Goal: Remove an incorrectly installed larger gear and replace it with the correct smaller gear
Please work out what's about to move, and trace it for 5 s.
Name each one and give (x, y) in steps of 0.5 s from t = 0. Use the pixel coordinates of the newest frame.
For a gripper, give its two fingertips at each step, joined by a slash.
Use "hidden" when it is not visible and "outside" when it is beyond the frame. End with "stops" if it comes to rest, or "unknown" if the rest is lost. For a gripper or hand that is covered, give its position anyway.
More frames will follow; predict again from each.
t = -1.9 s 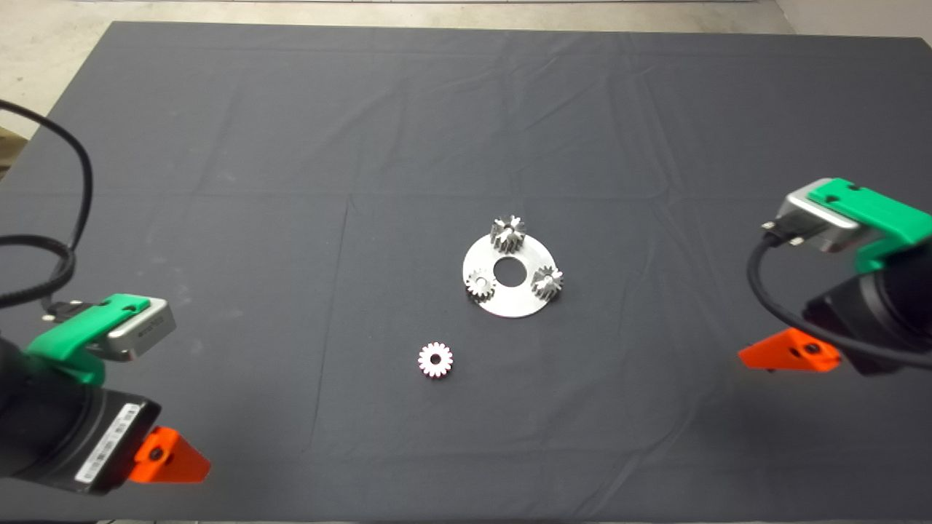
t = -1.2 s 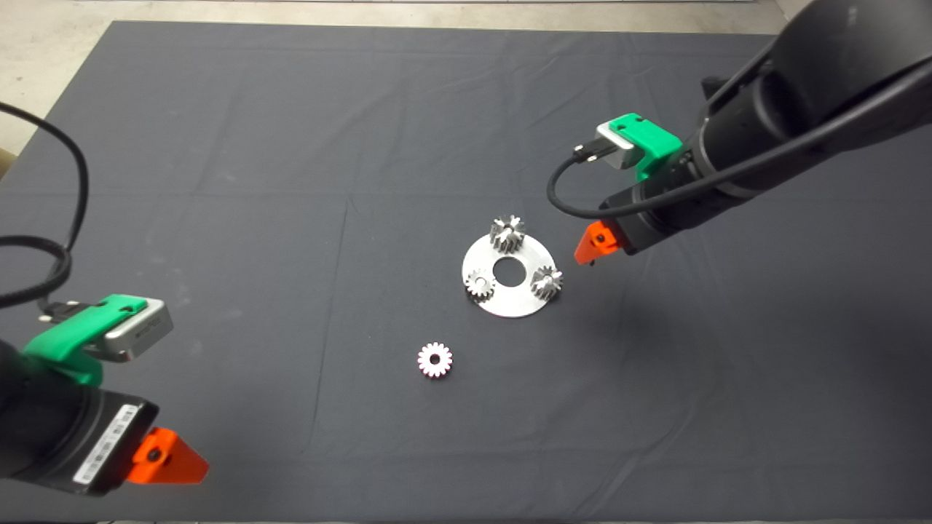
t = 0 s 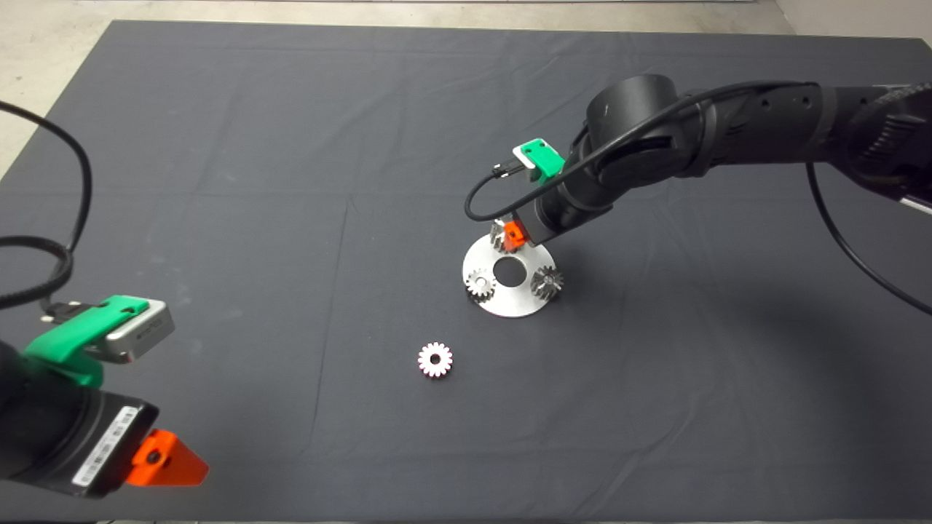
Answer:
robot's right gripper: (513, 247)/(569, 222) (487, 243)/(541, 222) (486, 237)/(539, 218) (488, 235)/(541, 217) (488, 237)/(538, 219) (488, 241)/(533, 226) (491, 240)/(530, 227) (491, 242)/(526, 230) (494, 248)/(522, 238) stops

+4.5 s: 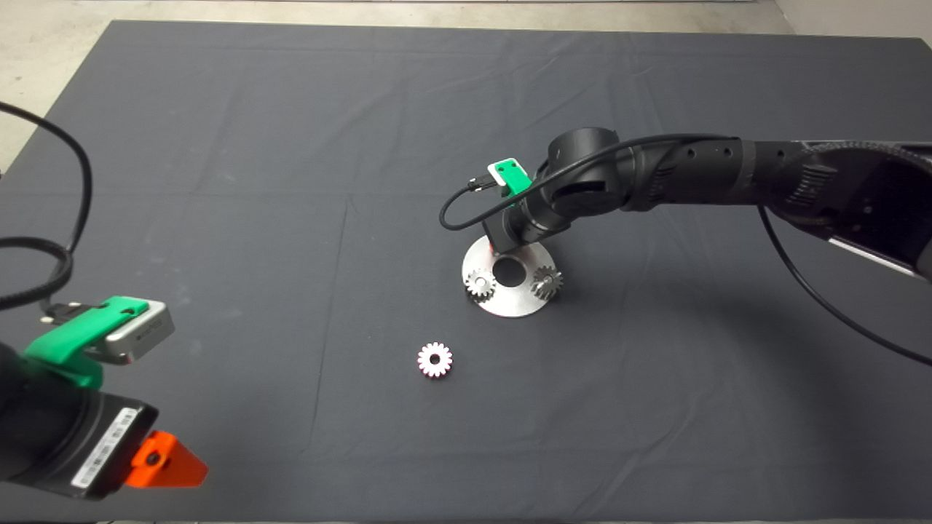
robot's left gripper: (92, 455)/(195, 474) (91, 455)/(195, 474) (91, 455)/(195, 474) (91, 455)/(194, 474) (91, 456)/(194, 474) (91, 456)/(194, 474) (91, 457)/(194, 476) (90, 457)/(194, 476) (90, 457)/(194, 476) (93, 458)/(195, 480) (177, 403)/(260, 433)
robot's right gripper: (495, 246)/(520, 237) (496, 245)/(520, 237) (497, 246)/(519, 238) (495, 241)/(518, 232) (497, 229)/(520, 219) (550, 229)/(574, 221) (613, 231)/(639, 226) (619, 243)/(646, 240) (616, 251)/(643, 248) (609, 253)/(644, 247) (610, 250)/(652, 243)

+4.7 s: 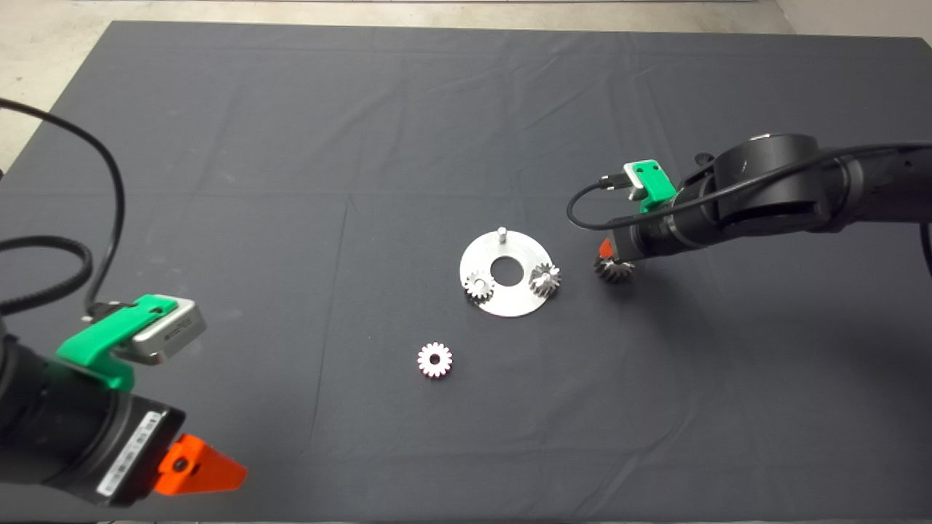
robot's left gripper: (142, 448)/(232, 474) (196, 389)/(275, 420) (268, 360)/(341, 392) (332, 357)/(404, 390) (373, 376)/(444, 403) (382, 367)/(450, 386) (398, 362)/(465, 380) (415, 364)/(481, 382) (412, 358)/(476, 371) stops
robot's right gripper: (608, 253)/(645, 247) (621, 236)/(669, 227) (650, 225)/(702, 216) (653, 218)/(706, 209) (654, 219)/(706, 210) (654, 219)/(706, 210) (660, 223)/(713, 214) (671, 217)/(725, 208) (678, 220)/(733, 211) (688, 218)/(754, 205) (732, 292)/(805, 269)

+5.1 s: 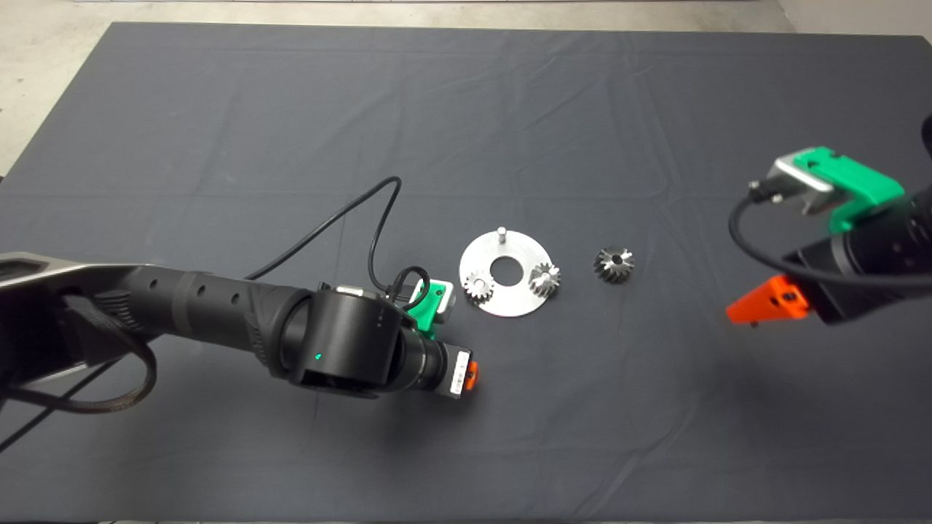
robot's left gripper: (416, 362)/(473, 374) (419, 361)/(472, 371) (419, 360)/(466, 368) (420, 359)/(461, 366) (424, 359)/(456, 365) (428, 359)/(454, 365) (429, 359)/(453, 365) (439, 354)/(461, 359) (430, 292)/(453, 298) (479, 267)/(500, 273) (472, 236)/(492, 242)
robot's right gripper: (742, 317)/(813, 290) (770, 339)/(843, 311) (770, 338)/(843, 311) (772, 332)/(845, 305) stops

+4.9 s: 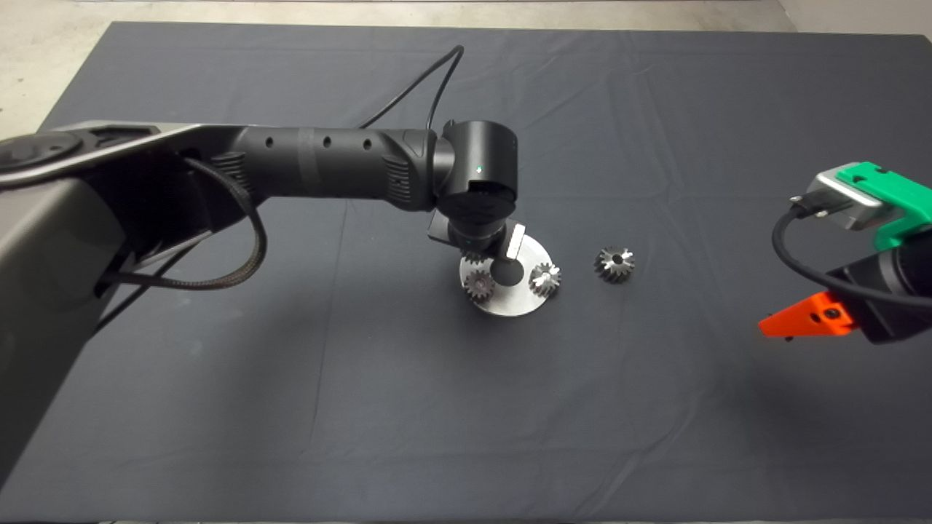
small silver gear: (475, 255) (485, 227) (494, 204) (494, 215) (490, 223) (491, 226) (500, 230) (506, 231) stops
robot's left gripper: (471, 246)/(491, 252) (477, 206)/(498, 211) (490, 198)/(511, 203) (492, 203)/(513, 208) (484, 214)/(504, 219) (485, 219)/(505, 223) (498, 226)/(517, 230) (501, 225)/(520, 230) stops

